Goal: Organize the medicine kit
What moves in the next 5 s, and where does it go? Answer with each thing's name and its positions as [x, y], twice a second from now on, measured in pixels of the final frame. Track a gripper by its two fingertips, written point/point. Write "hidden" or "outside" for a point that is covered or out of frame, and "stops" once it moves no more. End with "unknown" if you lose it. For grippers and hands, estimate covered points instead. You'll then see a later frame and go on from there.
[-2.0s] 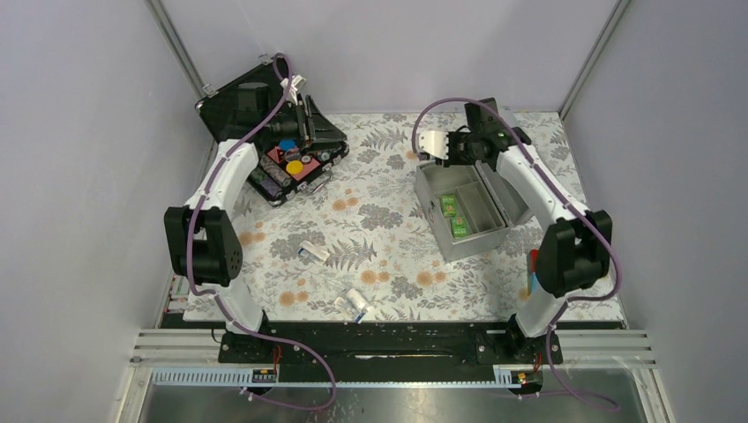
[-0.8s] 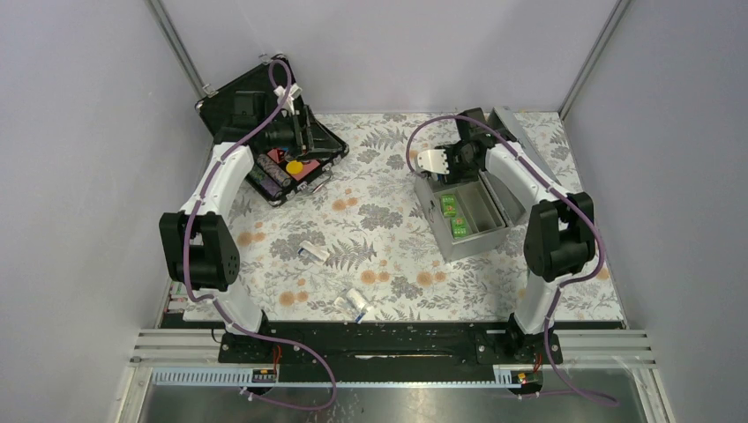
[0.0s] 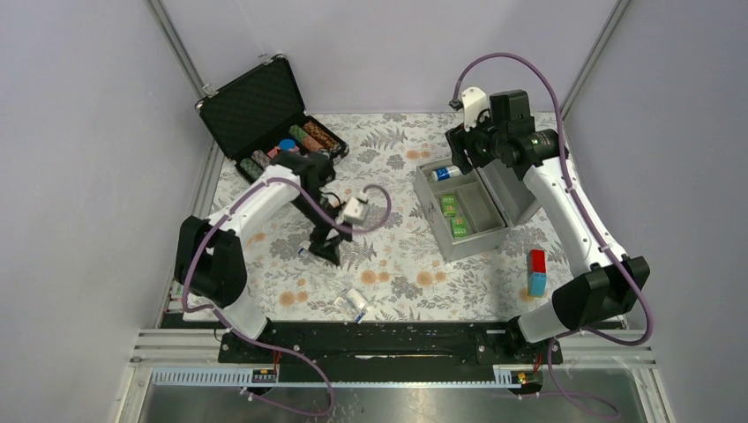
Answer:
white gauze roll: [356, 299] [356, 299] hidden hidden hidden hidden hidden hidden hidden [445, 185] [445, 185]
robot's left gripper: [351, 242]/[341, 263] [358, 290]/[346, 301] [357, 292]/[346, 302] [358, 265]/[354, 271] [395, 180]/[395, 186] [435, 175]/[438, 181] [436, 177]/[440, 185] [436, 171]/[449, 190] [357, 131]/[378, 149] [291, 226]/[316, 222] [269, 235]/[291, 221]
robot's right gripper: [454, 161]/[473, 148] [454, 164]/[475, 154] [453, 167]/[474, 157] [454, 161]/[475, 151] [479, 136]/[504, 130] [492, 120]/[517, 118] [494, 119]/[519, 117] [491, 123]/[516, 122] [473, 139]/[494, 133] [406, 209]/[417, 198] [375, 292]/[381, 275]

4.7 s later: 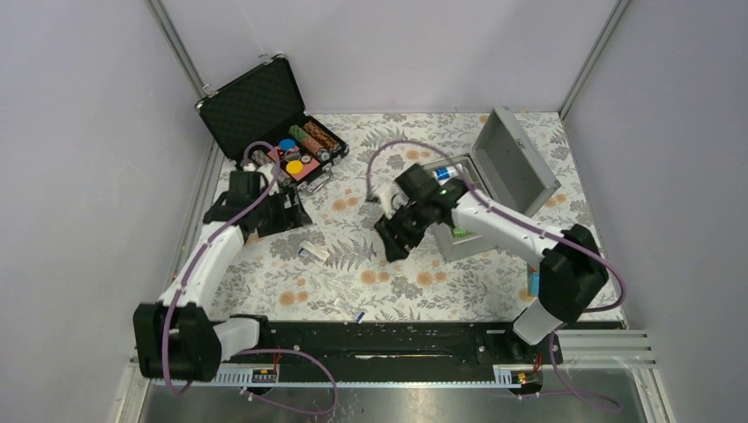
white packet with blue end: [349, 310] [349, 310] [349, 310] [359, 298] [424, 233] [479, 201] stops
robot's left gripper: [285, 228]/[310, 221] [263, 231]/[284, 215] [249, 217]/[272, 200] [245, 217]/[269, 199] [263, 211]/[285, 195] [268, 225]/[288, 207] [272, 246]/[290, 224] [292, 239]/[304, 226] [298, 248]/[309, 240] [312, 240]/[313, 240] [338, 185]/[339, 185]
robot's right gripper: [388, 259]/[397, 246] [361, 302]/[367, 283] [340, 312]/[344, 294] [348, 291]/[349, 287] [404, 205]/[406, 203] [472, 186]/[475, 183] [466, 189]/[479, 178] [462, 177]/[479, 166] [459, 178]/[476, 168] [455, 179]/[472, 169] [404, 182]/[424, 168]

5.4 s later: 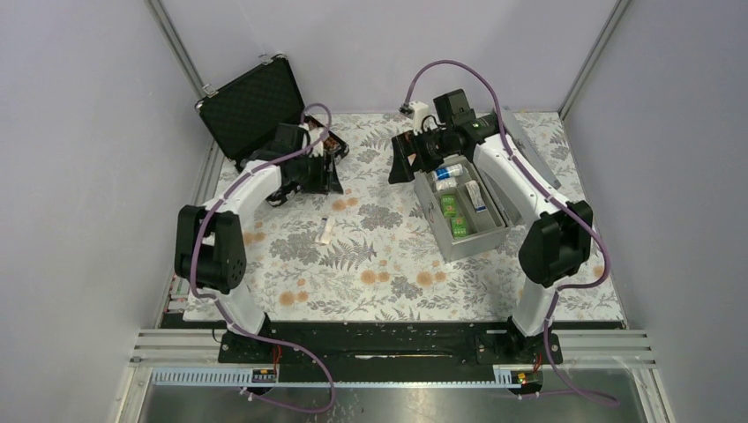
white bandage packet: [326, 230] [327, 230] [332, 219] [356, 169] [372, 139] [373, 138] hidden hidden [478, 215] stops
robot's left gripper: [330, 192]/[343, 192] [320, 223]/[338, 224] [332, 223]/[332, 223] [363, 150]/[363, 150] [371, 136]/[371, 135] [370, 134]/[371, 132] [346, 133]/[359, 120] [338, 138]/[351, 125] stops
robot's right gripper: [390, 181]/[409, 170] [397, 186]/[418, 174] [401, 188]/[422, 175] [386, 177]/[407, 170] [359, 154]/[379, 151] [365, 152]/[369, 151] [415, 184]/[415, 184] [476, 202]/[477, 202] [478, 218]/[485, 215] [469, 193]/[478, 189] [468, 198]/[474, 196]

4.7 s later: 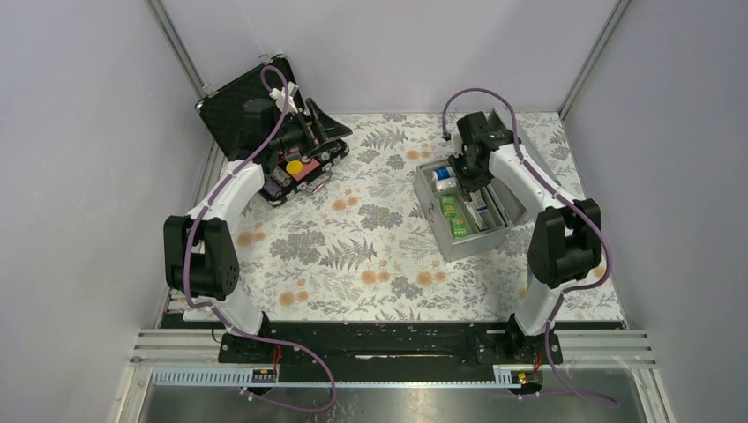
grey metal medicine box with hinged lid: [485, 188] [485, 188] [485, 188] [485, 188] [468, 195] [464, 203] stops
robot's left gripper: [336, 143]/[350, 130] [336, 143]/[350, 130] [330, 148]/[351, 140] [349, 163]/[370, 157] [376, 167]/[390, 158] [407, 195]/[414, 187] [425, 205]/[427, 203] [432, 217]/[435, 217] [433, 212]/[435, 210] [430, 206]/[431, 204] [435, 203]/[434, 203]
robot's right gripper: [466, 193]/[472, 190] [469, 204]/[475, 202] [483, 137]/[507, 130] [513, 146]/[541, 149] [484, 153]/[500, 162] [465, 174]/[482, 180] [451, 189]/[467, 190] stops

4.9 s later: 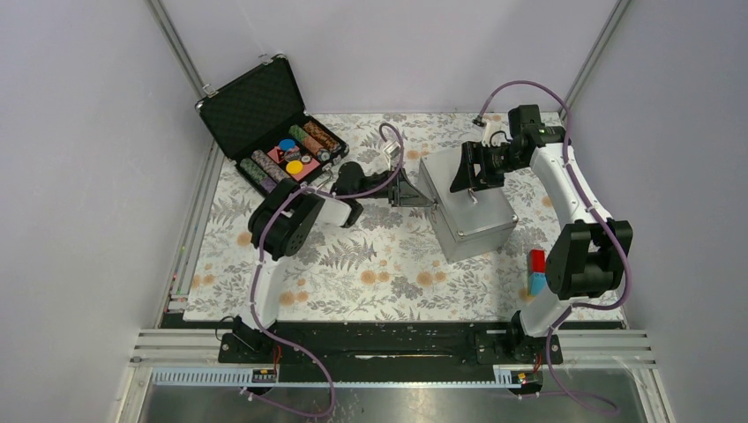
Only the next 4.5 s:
robot's left gripper: [432, 203]/[432, 202] [438, 207]/[437, 207] [424, 216]/[424, 214] [429, 209]/[430, 204] [433, 212]/[434, 206] [428, 214]/[428, 208] [431, 212]/[432, 206] [429, 210]/[429, 205] [434, 206]/[433, 201] [438, 209]/[437, 204]

